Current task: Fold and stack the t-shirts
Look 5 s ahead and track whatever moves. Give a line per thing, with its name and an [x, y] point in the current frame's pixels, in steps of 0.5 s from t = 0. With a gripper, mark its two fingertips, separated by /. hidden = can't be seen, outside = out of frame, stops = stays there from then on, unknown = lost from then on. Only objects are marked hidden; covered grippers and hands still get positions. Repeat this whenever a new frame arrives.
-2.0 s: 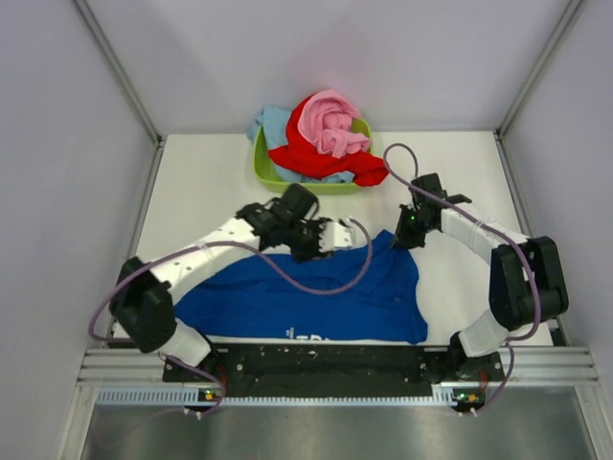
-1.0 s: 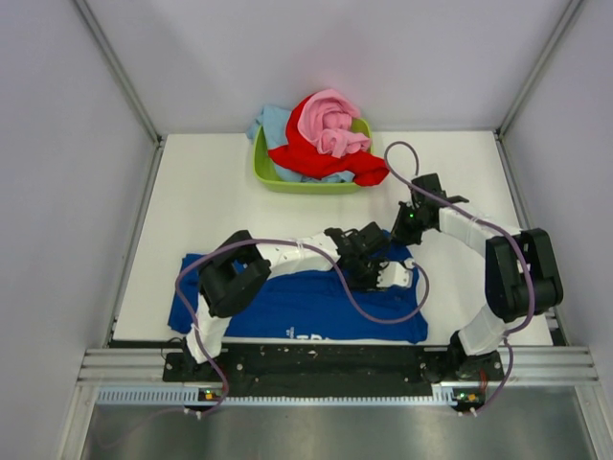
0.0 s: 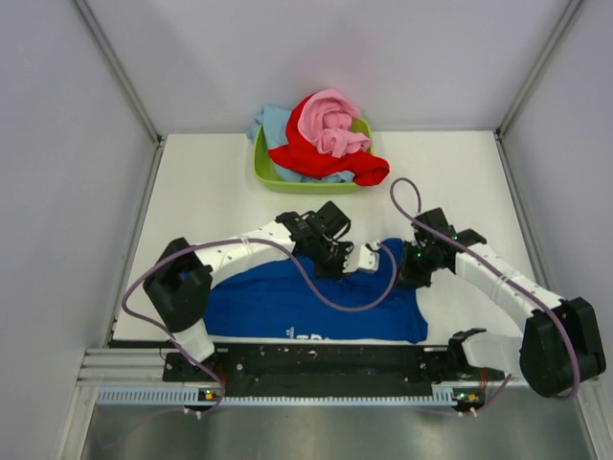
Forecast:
blue printed t-shirt: [306, 295] [304, 296] [304, 296] [306, 292] [320, 270] [331, 258] [335, 258] [356, 257] stops
robot's left gripper: [340, 280]/[340, 280] [335, 292]/[335, 292] [330, 290]/[324, 307] [251, 252]/[255, 261] [224, 279]/[230, 289] [219, 259]/[230, 274] [219, 259]/[228, 270] [239, 291]/[243, 305] [253, 278]/[253, 299] [255, 289]/[252, 310] [256, 299]/[256, 302]
robot's right gripper: [392, 287]/[392, 287] [391, 312]/[391, 312] [385, 311]/[400, 318] [390, 269]/[395, 272] [398, 215]/[402, 217] [415, 196]/[434, 202] [444, 241]/[456, 248] [455, 194]/[470, 201] [338, 232]/[349, 212] [319, 362]/[307, 340] [304, 351]/[303, 350]

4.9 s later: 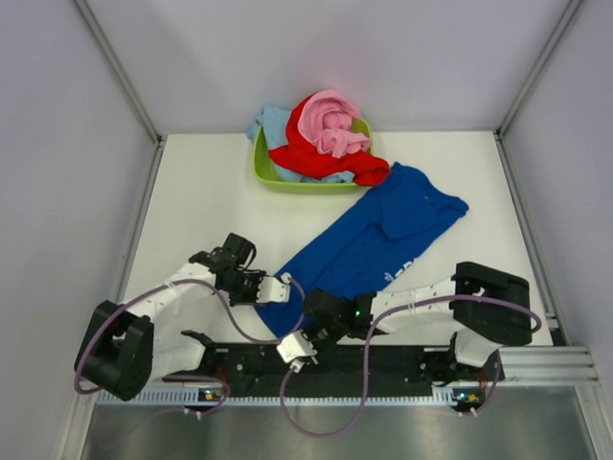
blue printed t-shirt: [356, 257] [369, 246] [382, 230] [386, 228] [386, 228] [386, 228] [387, 227] [386, 228] [377, 234] [369, 246] [354, 274]
robot's left gripper: [256, 297]/[255, 304] [269, 276]/[269, 276] [324, 217]/[324, 217] [345, 210]/[345, 210] [351, 203]/[355, 211] [348, 200]/[351, 215] [320, 236]/[314, 254] [316, 244]/[316, 244] [304, 266]/[304, 266] [296, 282]/[296, 282] [283, 301]/[283, 301]
robot's right gripper: [305, 352]/[301, 346] [313, 313]/[313, 312] [375, 254]/[375, 253] [404, 246]/[405, 245] [420, 248]/[426, 245] [421, 224]/[434, 221] [362, 295]/[365, 273] [365, 309]/[365, 286] [357, 318]/[355, 296] [354, 315]/[354, 315] [357, 336]/[357, 336]

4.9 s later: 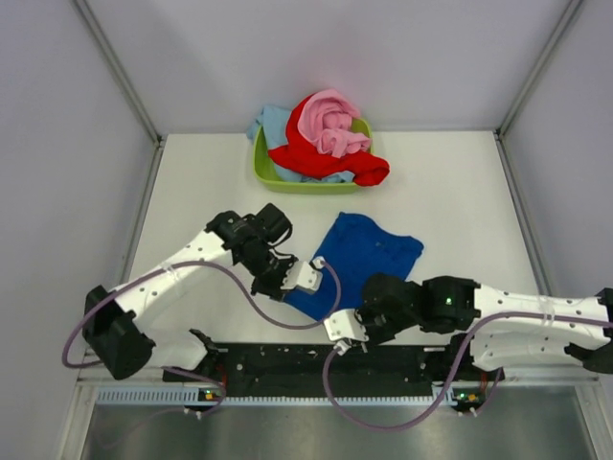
blue printed t-shirt: [356, 271] [343, 290] [349, 282] [353, 276] [367, 267] [374, 260] [371, 263] [370, 265] [370, 265] [365, 263] [363, 260]
robot's left gripper: [283, 300]/[283, 300] [294, 286]/[294, 286] [325, 234]/[325, 234] [338, 223]/[338, 223] [342, 209]/[347, 220] [323, 226]/[333, 238] [320, 257]/[330, 268] [314, 222]/[327, 234] [323, 225]/[333, 235] [324, 228]/[324, 228] [322, 226]/[322, 226]
robot's right gripper: [355, 334]/[355, 333] [368, 320]/[368, 320] [387, 271]/[387, 271] [397, 259]/[397, 259] [409, 256]/[410, 256] [412, 217]/[434, 217] [411, 252]/[418, 255] [409, 231]/[420, 233] [401, 248]/[404, 249] [409, 252]/[409, 252] [406, 250]/[412, 251]

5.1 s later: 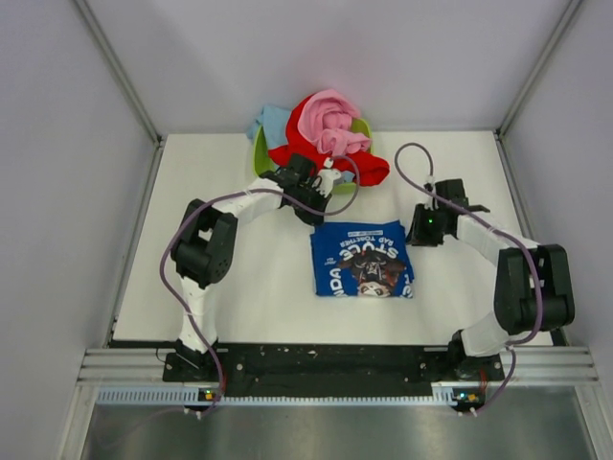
blue printed t-shirt: [362, 260] [358, 256] [357, 252] [357, 252] [357, 251] [359, 246] [391, 232] [434, 209] [455, 184] [465, 182] [467, 182]
robot's left gripper: [322, 224]/[322, 224] [319, 222]/[320, 222] [310, 213]/[317, 220] [300, 237]/[308, 248] [308, 260]/[314, 271] [297, 243]/[310, 262] [278, 223]/[293, 241] [270, 214]/[287, 233] [260, 212]/[278, 231] stops
robot's right gripper: [406, 242]/[411, 243] [388, 222]/[388, 222] [386, 214]/[395, 216] [384, 231]/[404, 235] [387, 241]/[389, 242] [391, 234]/[392, 234] [416, 224]/[416, 224] [474, 191]/[474, 191] [486, 167]/[487, 167] [493, 166]/[511, 173] [483, 171]/[493, 177]

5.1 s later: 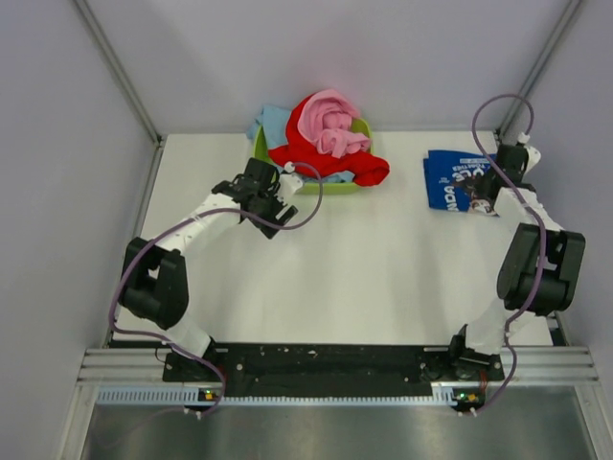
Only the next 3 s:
blue printed t-shirt: [467, 182] [467, 174] [467, 168] stops
robot's left gripper: [258, 212]/[276, 231] [259, 214]/[277, 233] [257, 213]/[275, 232] [204, 212]/[235, 222] [197, 238]/[228, 241] [197, 221]/[228, 225] [201, 221]/[231, 226]
robot's right gripper: [484, 189]/[485, 189] [475, 201]/[475, 201] [473, 193]/[478, 200] [454, 183]/[487, 197] [433, 230]/[465, 237] [418, 221]/[450, 220] [417, 220]/[449, 218]

